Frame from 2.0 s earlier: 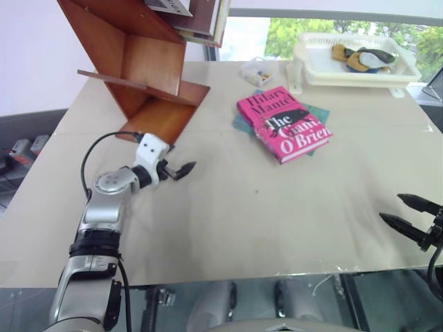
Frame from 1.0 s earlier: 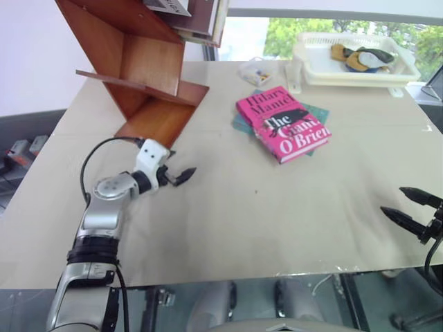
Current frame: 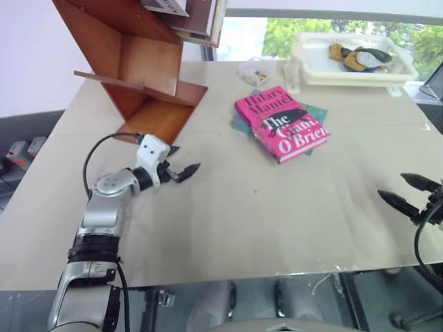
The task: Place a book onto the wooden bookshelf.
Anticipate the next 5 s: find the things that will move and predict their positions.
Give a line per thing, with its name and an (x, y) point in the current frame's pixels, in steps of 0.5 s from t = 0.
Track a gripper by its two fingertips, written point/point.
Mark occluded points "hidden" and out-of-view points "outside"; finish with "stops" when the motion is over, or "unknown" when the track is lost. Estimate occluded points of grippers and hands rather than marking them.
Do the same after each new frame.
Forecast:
pink hardcover book: (282, 124) (280, 123) (275, 122) (272, 122) (270, 121) (267, 121) (268, 121) (263, 122) (261, 123) stops
teal hardcover book: (279, 122) (278, 121) (273, 121) (270, 120) (269, 120) (267, 120) (268, 120) (265, 122) (264, 124) stops
left gripper: (201, 163)/(180, 147) (208, 156)/(190, 133) (207, 161)/(189, 140) (204, 165)/(184, 146) (199, 165)/(179, 145) (202, 161)/(183, 141) (201, 165)/(182, 145) (202, 176)/(186, 154) (204, 182)/(190, 158) stops
right gripper: (377, 191)/(401, 174) (349, 141)/(375, 127) (339, 127)/(352, 109) (332, 125)/(328, 102) (309, 146)/(317, 145) (300, 169)/(314, 154) (288, 160)/(304, 145) (282, 167)/(295, 150) (273, 177)/(283, 158) (255, 197)/(262, 172) (275, 180)/(288, 163)

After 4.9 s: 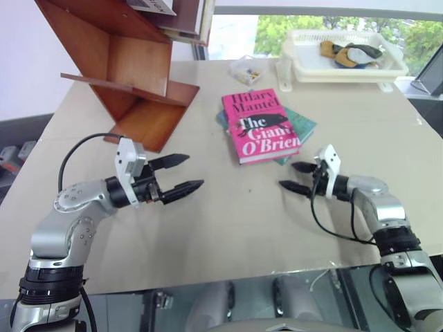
pink hardcover book: (260, 125) (258, 124) (247, 128) (241, 130) (243, 130) (246, 130) (246, 130) (247, 131) (250, 127) (250, 131) (252, 134)
teal hardcover book: (266, 127) (263, 125) (258, 131) (255, 134) (257, 134) (260, 134) (260, 134) (261, 134) (263, 134) stops
left gripper: (204, 181)/(190, 156) (203, 182)/(188, 158) (202, 182)/(187, 158) (201, 181)/(187, 157) (200, 179)/(185, 155) (207, 146)/(190, 138) (228, 132)/(221, 140) (226, 137)/(224, 144) (227, 136)/(225, 143) (231, 141)/(230, 148) (251, 155)/(243, 169)
right gripper: (279, 182)/(291, 165) (262, 173)/(277, 158) (249, 187)/(260, 167) (248, 200)/(256, 176) (266, 199)/(275, 175) (292, 198)/(303, 175) (309, 200)/(323, 176) (313, 198)/(327, 174) (325, 190)/(337, 164) (332, 189)/(344, 162) (333, 187)/(345, 160)

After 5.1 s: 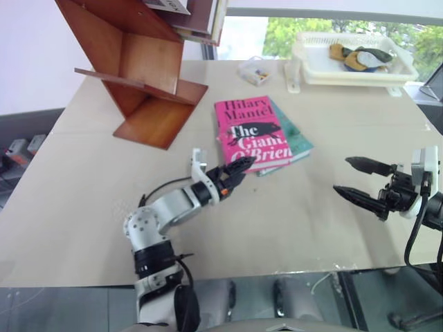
pink hardcover book: (252, 134) (251, 133) (251, 133) (250, 131) (263, 139) (245, 137) (261, 137) (262, 140) (264, 142) (268, 130) (274, 108)
left gripper: (255, 158)/(246, 174) (221, 147)/(216, 163) (225, 125)/(219, 143) (235, 138)/(232, 147) (246, 148)/(244, 157) (236, 144)/(234, 153) (257, 145)/(254, 160) (247, 151)/(245, 166) (242, 141)/(242, 157) (244, 127)/(244, 142) (248, 110)/(247, 121)
right gripper: (333, 186)/(345, 159) (332, 187)/(344, 160) (331, 188)/(344, 160) (331, 190)/(344, 163) (331, 195)/(345, 168) (331, 198)/(344, 172) (331, 198)/(345, 172) (331, 198)/(345, 172) (337, 196)/(351, 169) (339, 196)/(352, 168) (341, 196)/(354, 168)

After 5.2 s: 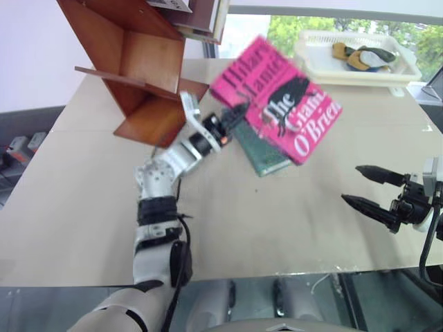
pink hardcover book: (276, 100) (286, 62) (245, 60) (177, 57) (127, 63) (124, 65) (121, 66) (120, 66) (120, 69) (119, 73) (118, 73)
teal hardcover book: (267, 134) (268, 134) (268, 134) (264, 134) (261, 133) stops
left gripper: (249, 104)/(248, 113) (253, 64)/(254, 77) (211, 52)/(212, 68) (151, 44)/(152, 60) (111, 51)/(112, 66) (113, 54)/(113, 70) (114, 56)/(114, 72) (113, 56)/(113, 72) (111, 50)/(114, 76) (104, 33)/(112, 80) (107, 25)/(116, 78)
right gripper: (341, 196)/(355, 167) (339, 191)/(352, 164) (336, 189)/(346, 162) (334, 186)/(342, 159) (336, 181)/(345, 153) (351, 165)/(358, 134) (368, 153)/(371, 120) (380, 150)/(379, 117) (381, 153)/(380, 121) (382, 153)/(382, 121) (387, 152)/(387, 121)

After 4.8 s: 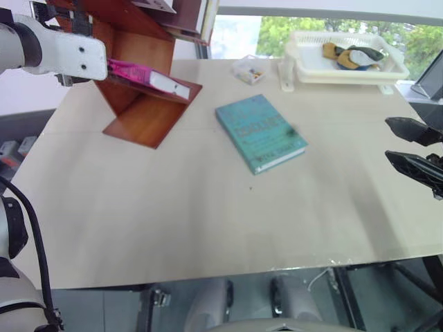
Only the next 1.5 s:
left gripper: (99, 23)/(107, 75) (118, 28)/(130, 81) (192, 76)/(205, 124) (208, 165)/(224, 191)
right gripper: (386, 151)/(385, 120) (390, 154)/(389, 123) (401, 156)/(397, 127) (392, 196)/(395, 172)

